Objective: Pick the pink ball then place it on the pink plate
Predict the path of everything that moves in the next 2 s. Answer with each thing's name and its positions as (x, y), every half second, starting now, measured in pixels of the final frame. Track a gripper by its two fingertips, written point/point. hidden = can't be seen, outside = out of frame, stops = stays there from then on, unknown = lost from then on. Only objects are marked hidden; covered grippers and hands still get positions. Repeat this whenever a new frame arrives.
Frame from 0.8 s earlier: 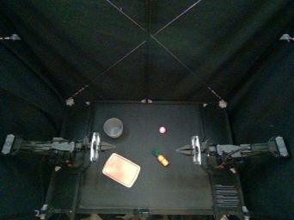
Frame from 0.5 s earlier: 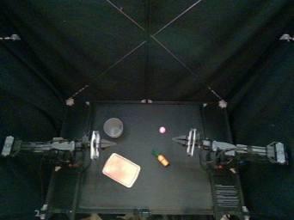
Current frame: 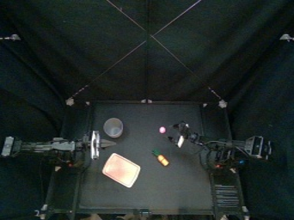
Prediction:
pink ball: (162, 130) hidden hidden (175, 145) (177, 144)
right gripper: (164, 136)/(168, 126) (162, 136)/(165, 130) (164, 139)/(166, 134) (174, 147)/(177, 141) (176, 146)/(181, 136)

